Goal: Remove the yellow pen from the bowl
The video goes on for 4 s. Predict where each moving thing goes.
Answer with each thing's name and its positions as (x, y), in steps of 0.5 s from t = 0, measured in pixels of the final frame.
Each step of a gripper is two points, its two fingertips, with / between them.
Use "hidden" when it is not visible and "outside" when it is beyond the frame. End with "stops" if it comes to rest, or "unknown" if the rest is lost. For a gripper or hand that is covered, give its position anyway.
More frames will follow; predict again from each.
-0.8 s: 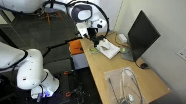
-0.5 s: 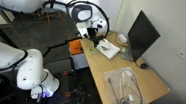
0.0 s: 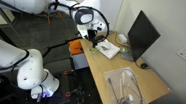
yellow pen: (93, 50) (93, 50) (93, 50) (93, 50) (93, 49) (94, 48) (94, 43) (103, 46) (105, 56)
gripper: (94, 47)/(90, 41) (92, 50)/(89, 45) (93, 50)/(90, 45) (93, 50)/(91, 48) (92, 52)/(91, 49) (92, 49)/(92, 49) (92, 44)/(92, 43) (101, 47)/(100, 46) (105, 57)/(104, 57)

